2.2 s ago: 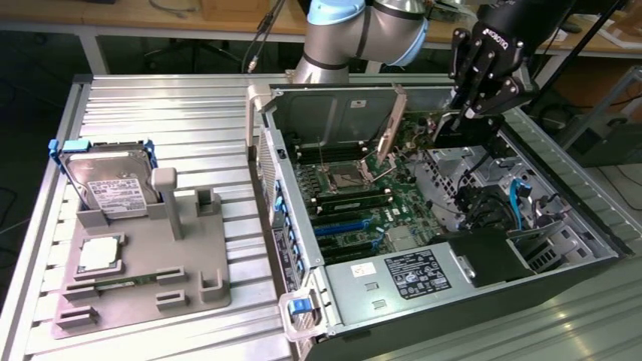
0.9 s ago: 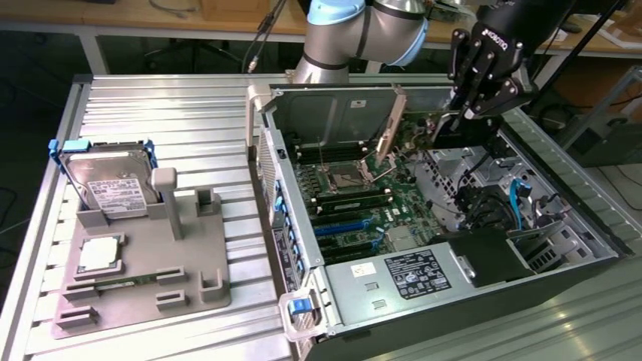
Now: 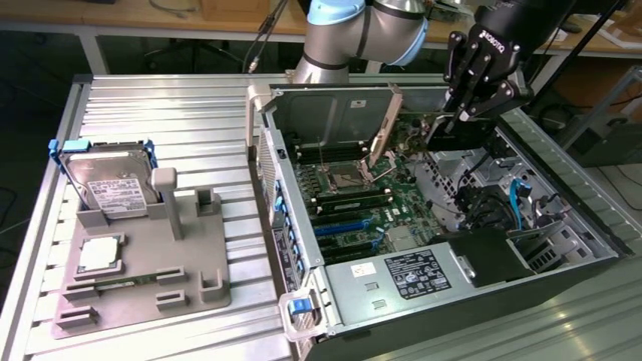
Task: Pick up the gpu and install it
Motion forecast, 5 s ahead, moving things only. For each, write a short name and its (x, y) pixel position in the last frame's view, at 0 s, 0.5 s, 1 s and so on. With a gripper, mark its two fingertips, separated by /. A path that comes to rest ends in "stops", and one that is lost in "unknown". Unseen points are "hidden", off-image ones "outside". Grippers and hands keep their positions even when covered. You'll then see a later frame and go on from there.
graphics card: (434, 132) (434, 132) (434, 133) (432, 134) (430, 137) (428, 140) (426, 143) (425, 145) stops
gripper: (446, 120)/(453, 128) (446, 120)/(452, 128) (446, 120)/(452, 129) (445, 122)/(451, 131) (443, 125)/(449, 134) (441, 129)/(447, 138) (440, 132)/(445, 141) (438, 135)/(444, 143) stops

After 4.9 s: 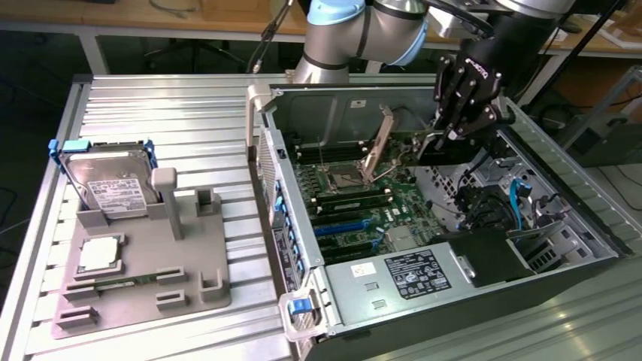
graphics card: (422, 148) (419, 150) (415, 152) (412, 154) (407, 155) (403, 156) (399, 157) (395, 157) stops
gripper: (437, 137)/(443, 145) (434, 140)/(439, 148) (429, 142)/(435, 150) (424, 144)/(429, 153) (420, 145)/(425, 153) (415, 145)/(420, 153) (410, 145)/(415, 154) (406, 146)/(411, 155) stops

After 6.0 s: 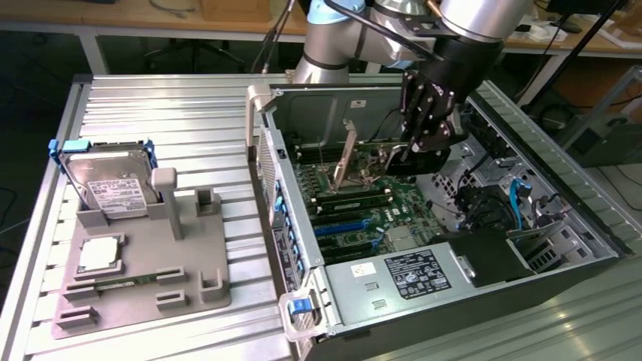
graphics card: (391, 159) (389, 163) (387, 166) (383, 170) (379, 174) (374, 177) (370, 181) (368, 184) (366, 186) (364, 189) (362, 192)
gripper: (404, 148)/(408, 157) (401, 152)/(406, 161) (399, 155)/(404, 164) (398, 157)/(402, 166) (394, 160)/(399, 169) (387, 164)/(392, 173) (381, 168)/(385, 177) (378, 171)/(382, 179) (376, 174)/(381, 182) (375, 177)/(379, 185) (373, 180)/(377, 188)

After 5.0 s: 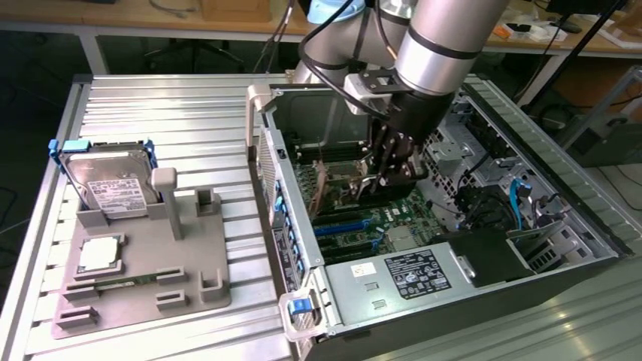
graphics card: (362, 192) (359, 193) (356, 195) (352, 197) (350, 199) (347, 200) (345, 202) stops
gripper: (373, 180)/(377, 188) (370, 182)/(375, 191) (367, 185)/(371, 193) (363, 187)/(367, 196) (360, 189)/(364, 198) (357, 190)/(361, 199) (354, 193)/(358, 201) (352, 195)/(356, 204) stops

